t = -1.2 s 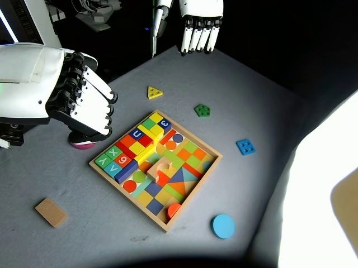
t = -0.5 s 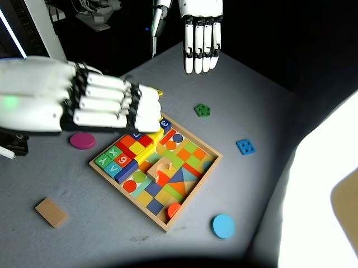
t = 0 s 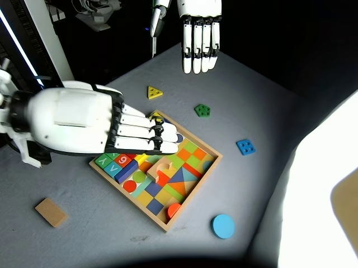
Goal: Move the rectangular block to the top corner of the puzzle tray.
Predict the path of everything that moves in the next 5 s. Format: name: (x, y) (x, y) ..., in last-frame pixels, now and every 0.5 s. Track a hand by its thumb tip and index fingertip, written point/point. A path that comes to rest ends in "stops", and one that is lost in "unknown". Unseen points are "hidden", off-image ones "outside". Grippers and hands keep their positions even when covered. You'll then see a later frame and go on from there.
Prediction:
wooden block with arch cutout: (159, 170) (159, 170) hidden hidden hidden (167, 189) (169, 200) (170, 206) stops
left robot hand: (124, 102)/(164, 123) (134, 119)/(173, 145) (143, 130)/(161, 158) (144, 137)/(163, 165) (145, 144)/(165, 173) (146, 151)/(167, 180) (148, 161)/(169, 193) (149, 168)/(170, 200) (150, 168)/(171, 201) (156, 166)/(178, 201) (148, 145)/(169, 179)
right robot hand: (153, 37)/(187, 73) (152, 36)/(187, 72) (150, 35)/(186, 72) (148, 35)/(184, 72) (146, 35)/(181, 72) (144, 35)/(178, 72) (145, 35)/(180, 72) (146, 35)/(181, 72) (146, 35)/(181, 72) (147, 35)/(183, 73) (151, 36)/(183, 71)

